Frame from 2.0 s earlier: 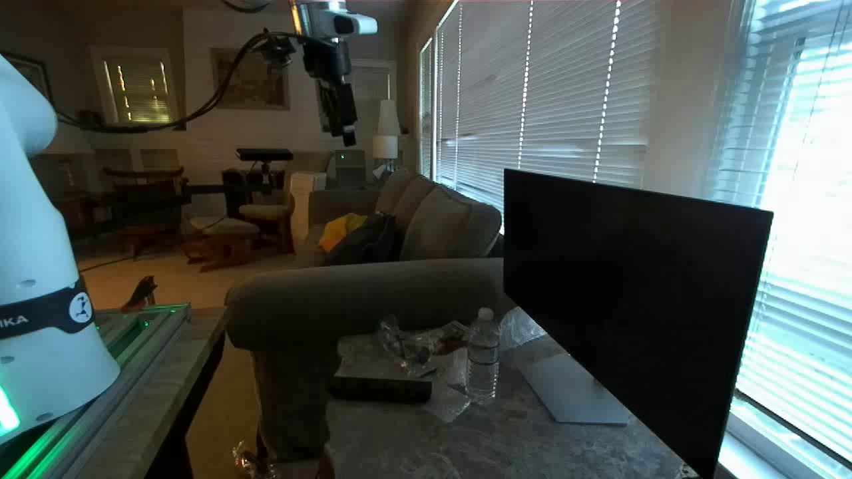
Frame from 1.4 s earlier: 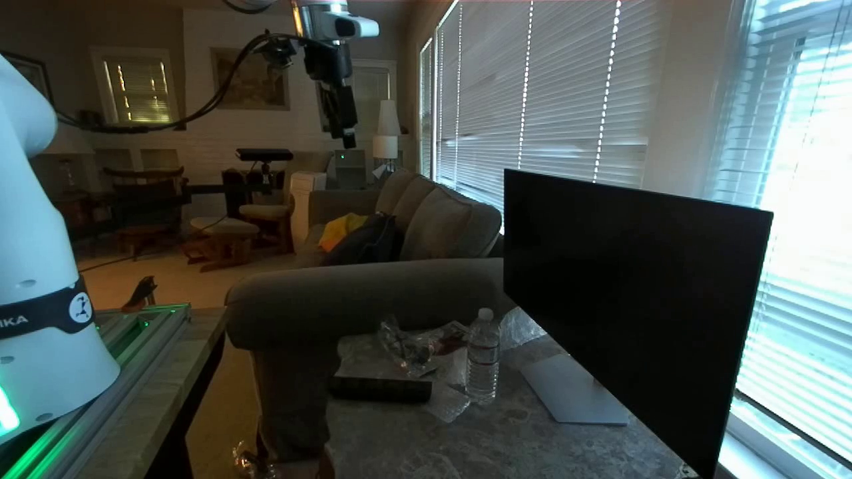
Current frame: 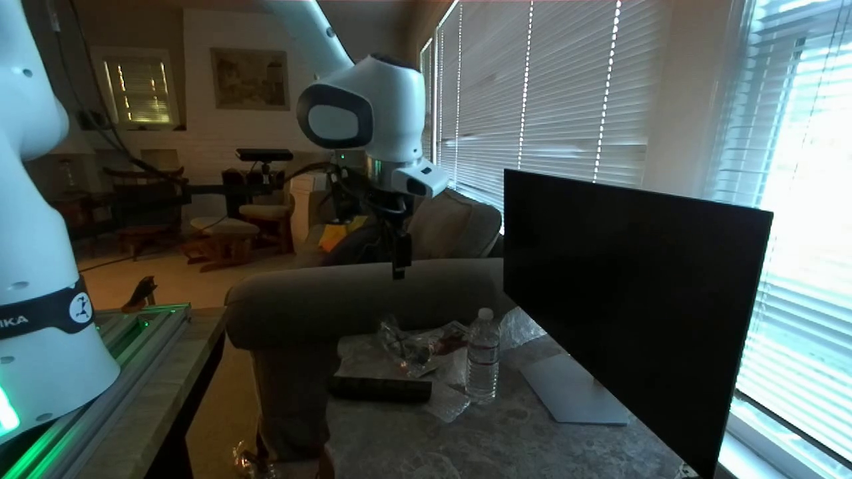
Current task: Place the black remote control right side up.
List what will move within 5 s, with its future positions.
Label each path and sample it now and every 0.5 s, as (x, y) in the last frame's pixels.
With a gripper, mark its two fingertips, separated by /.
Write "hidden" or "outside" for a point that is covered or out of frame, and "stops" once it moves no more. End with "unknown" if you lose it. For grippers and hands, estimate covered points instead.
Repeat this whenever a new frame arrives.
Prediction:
gripper: (398, 276)/(387, 250) (394, 323)/(387, 293) (393, 329)/(387, 297) (390, 357)/(386, 321) (399, 379)/(396, 340) (406, 387)/(404, 347) (407, 384)/(405, 345) (404, 385)/(402, 344) (402, 395)/(399, 354) (396, 402)/(393, 360) (392, 403)/(389, 361)

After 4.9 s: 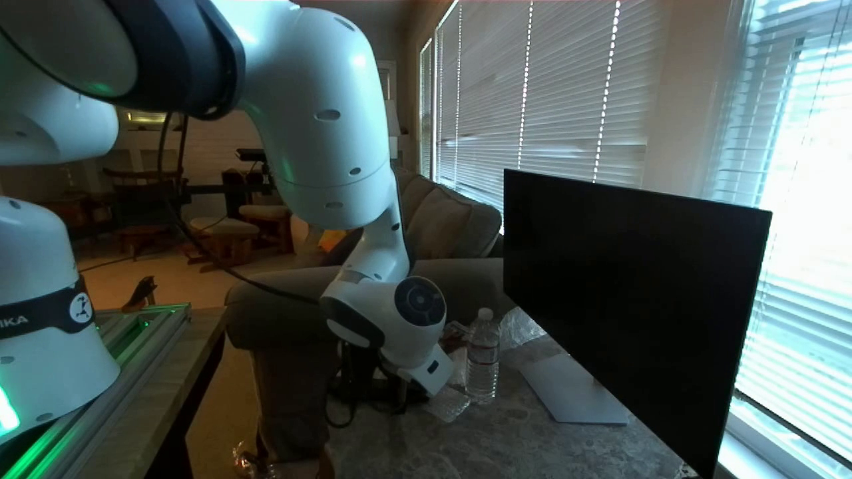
black remote control: (381, 390) (379, 388) (379, 385) (385, 371) stops
gripper: (393, 403)/(390, 361) (389, 403)/(387, 361) (387, 393)/(384, 352) (384, 372)/(381, 333) (374, 363)/(368, 325) (370, 356)/(359, 320) (372, 355)/(359, 320) (378, 366)/(367, 329) (378, 364)/(366, 328) (375, 360)/(363, 325) (375, 357)/(362, 323)

